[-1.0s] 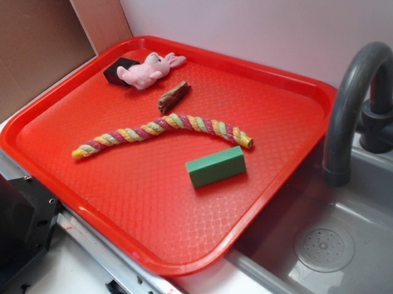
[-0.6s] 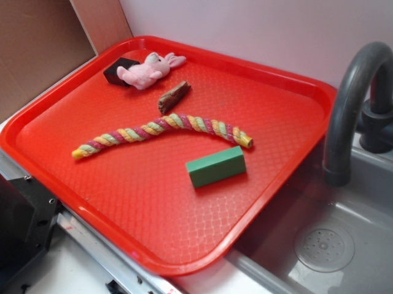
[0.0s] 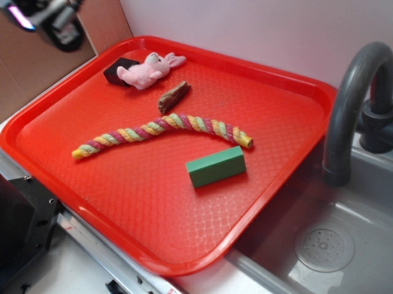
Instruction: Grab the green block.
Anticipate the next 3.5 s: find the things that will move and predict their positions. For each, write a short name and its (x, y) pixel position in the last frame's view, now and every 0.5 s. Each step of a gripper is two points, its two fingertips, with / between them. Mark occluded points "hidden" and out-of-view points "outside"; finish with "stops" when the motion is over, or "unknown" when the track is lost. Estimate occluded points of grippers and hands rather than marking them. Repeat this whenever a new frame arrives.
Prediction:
green block: (216, 167) (216, 167) (216, 167) (216, 167) (216, 167) (203, 156) (138, 105) (74, 54)
robot's right gripper: (51, 33)/(78, 50) (145, 75)/(173, 107) (189, 121)/(217, 161) (207, 152)/(237, 192) (214, 161)/(243, 198) (239, 167)/(255, 189) (219, 142)/(234, 158) (120, 50)/(136, 54)

